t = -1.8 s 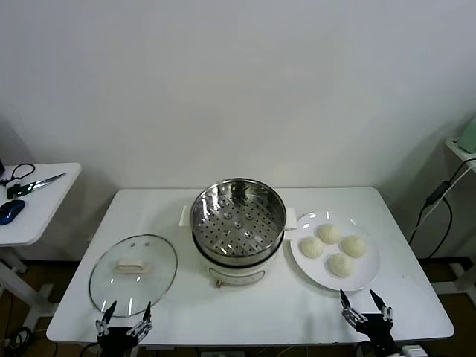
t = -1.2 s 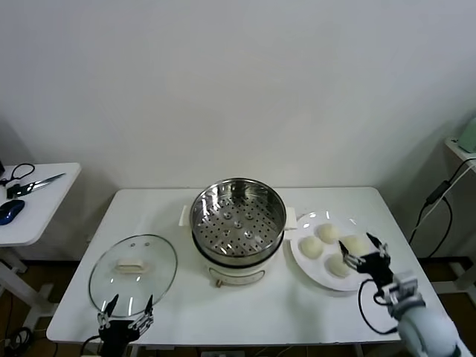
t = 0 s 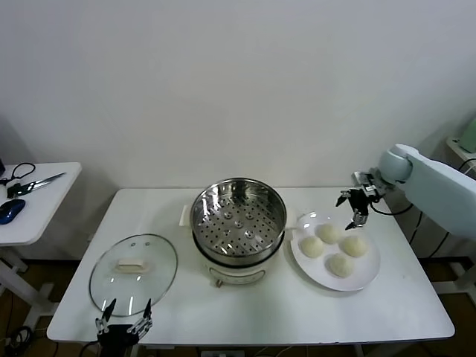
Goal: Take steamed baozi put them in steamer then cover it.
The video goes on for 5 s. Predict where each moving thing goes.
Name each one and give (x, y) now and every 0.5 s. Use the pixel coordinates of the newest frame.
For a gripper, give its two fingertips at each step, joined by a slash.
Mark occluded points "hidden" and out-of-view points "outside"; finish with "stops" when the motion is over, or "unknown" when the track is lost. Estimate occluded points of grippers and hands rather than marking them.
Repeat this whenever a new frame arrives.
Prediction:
white steamed baozi: (329, 234) (329, 234) (329, 234) (326, 215) (323, 196) (273, 167) (251, 187) (238, 201) stops
robot's right gripper: (338, 212)/(347, 235) (335, 221)/(343, 244) (330, 224)/(336, 245) (328, 221)/(333, 240) (312, 173)/(326, 191) (251, 172)/(276, 181) (227, 198)/(251, 200) (230, 202)/(252, 204) (228, 200)/(254, 204) (246, 173)/(273, 183) (320, 178)/(339, 201)

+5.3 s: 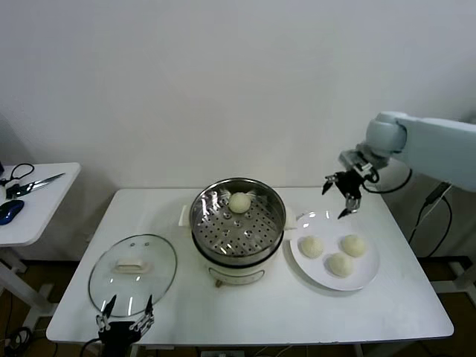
white steamed baozi: (312, 247) (312, 247) (312, 247) (312, 245) (314, 236) (311, 200) (277, 185) (225, 196) (218, 212) (216, 220) (218, 220)
robot's right gripper: (327, 205)/(340, 230) (319, 227)/(326, 252) (314, 235)/(319, 259) (313, 237)/(317, 258) (316, 229)/(320, 249) (315, 183)/(322, 204) (262, 160)/(269, 184) (222, 193)/(228, 216) (214, 209)/(219, 231) (222, 208)/(228, 233) (282, 183)/(292, 209)

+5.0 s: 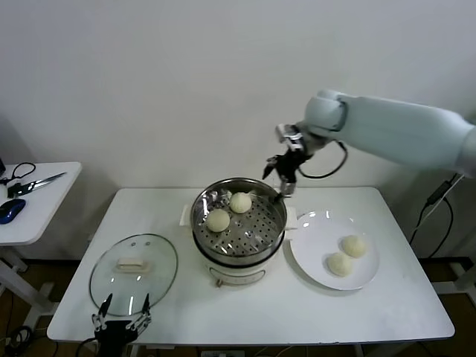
white steamed baozi: (341, 265) (341, 265) (341, 265) (338, 264) (337, 252) (309, 185) (254, 211) (238, 237) (236, 244) stops
robot's right gripper: (282, 183)/(292, 209) (343, 219)/(353, 245) (342, 246)/(352, 272) (338, 255)/(345, 278) (335, 239)/(344, 259) (293, 177)/(313, 194) (234, 210)/(260, 217) (228, 243)/(253, 247) (226, 243)/(255, 249) (261, 196)/(288, 212) (338, 185)/(354, 209)

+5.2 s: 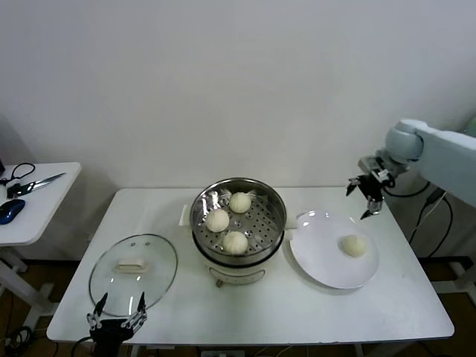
white steamed baozi: (354, 245) (354, 245) (354, 245) (348, 226) (332, 204) (284, 180) (272, 202) (260, 221) stops
robot's left gripper: (107, 293)/(143, 291) (106, 296)/(143, 294) (107, 296)/(143, 294) (107, 296)/(143, 294) (109, 293)/(145, 292) (110, 290)/(146, 289) (109, 291)/(145, 290) (109, 291)/(145, 290) (108, 288)/(144, 287) (100, 281)/(137, 280) (96, 272)/(133, 273)
robot's right gripper: (351, 199)/(365, 223) (356, 227)/(367, 250) (354, 234)/(363, 258) (351, 235)/(358, 253) (335, 190)/(342, 208) (278, 172)/(285, 193) (265, 200)/(272, 220) (261, 212)/(267, 232) (261, 200)/(270, 226) (262, 152)/(256, 178) (322, 146)/(300, 163)

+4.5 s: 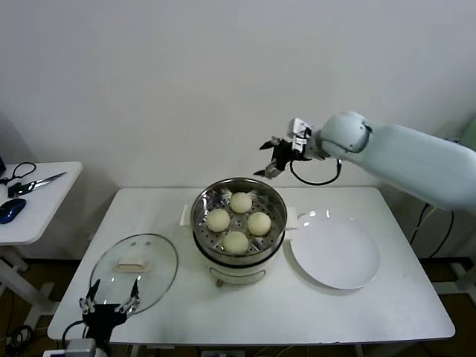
glass lid with white handle: (133, 275) (133, 275) (133, 275) (133, 275) (133, 275) (133, 275) (133, 275) (130, 271) (115, 250) (124, 223) (170, 210)
robot's left gripper: (100, 281)/(137, 280) (96, 272)/(133, 273) (95, 270)/(131, 274) (79, 262)/(107, 275) (109, 262)/(121, 277) (119, 251)/(128, 265) (121, 250)/(126, 261) (123, 256)/(124, 258) (109, 242)/(110, 244) (92, 200)/(94, 201) (151, 185)/(152, 187)
robot's right gripper: (262, 152)/(256, 178) (322, 146)/(300, 163) (368, 199)/(341, 208) (372, 246)/(343, 252) (370, 270)/(340, 274) (374, 283)/(344, 286) (371, 286)/(341, 289) (371, 284)/(340, 288) (373, 283)/(342, 286) (374, 282)/(343, 285) (369, 277)/(340, 280)

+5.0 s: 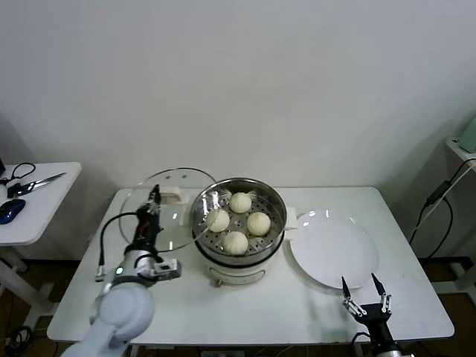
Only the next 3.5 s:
glass lid with white handle: (170, 210) (224, 213) (244, 219) (242, 218) stops
robot's left gripper: (151, 185)/(152, 187) (208, 185)/(209, 187) (236, 188)/(236, 190) (233, 192)/(233, 194) (232, 192)/(232, 194) (228, 193)/(233, 208) (201, 186)/(225, 207) (131, 221)/(165, 228)
robot's right gripper: (369, 277)/(340, 280) (371, 273)/(341, 276) (372, 275)/(342, 278) (371, 278)/(341, 280) (370, 279)/(340, 281) (373, 275)/(343, 277) (371, 269)/(341, 270) (368, 269)/(338, 270)

